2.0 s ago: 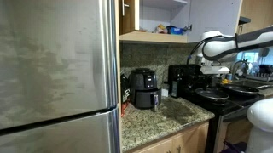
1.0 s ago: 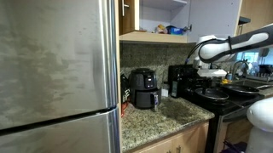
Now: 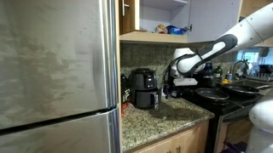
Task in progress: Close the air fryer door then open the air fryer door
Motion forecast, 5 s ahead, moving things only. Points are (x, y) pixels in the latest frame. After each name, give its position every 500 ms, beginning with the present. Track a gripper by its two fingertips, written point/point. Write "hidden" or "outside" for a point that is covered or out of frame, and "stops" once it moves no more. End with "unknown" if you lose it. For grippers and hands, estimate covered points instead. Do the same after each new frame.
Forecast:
gripper: (178, 98)/(167, 98) (167, 93)/(157, 94) (167, 91)/(157, 93) (165, 90)/(157, 92) (161, 94)/(153, 96) (157, 95)/(149, 97) (157, 95)/(148, 97) (155, 94)/(147, 96) (153, 92)/(145, 94) (155, 95)/(146, 97) (161, 93)/(152, 95)

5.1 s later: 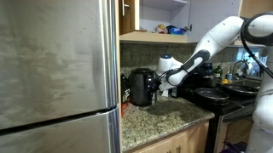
gripper: (161, 93)/(152, 96) (160, 92)/(151, 93) (157, 93)/(148, 94) (155, 93)/(148, 94) (152, 95)/(149, 96) (152, 95)/(149, 96) (153, 96)/(150, 97) (154, 99)/(151, 100) (154, 101)/(149, 103) (157, 93)/(148, 96) (159, 91)/(150, 93)

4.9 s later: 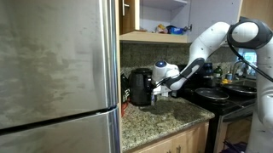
gripper: (158, 93)/(148, 95) (156, 89)/(150, 90) (152, 90)/(149, 90) (157, 92)/(150, 94) (156, 94)/(150, 96) (153, 95)/(150, 96) (153, 95)/(150, 96) (153, 96)/(151, 96) (157, 98)/(154, 99) (159, 95)/(154, 96) (161, 89)/(152, 91)

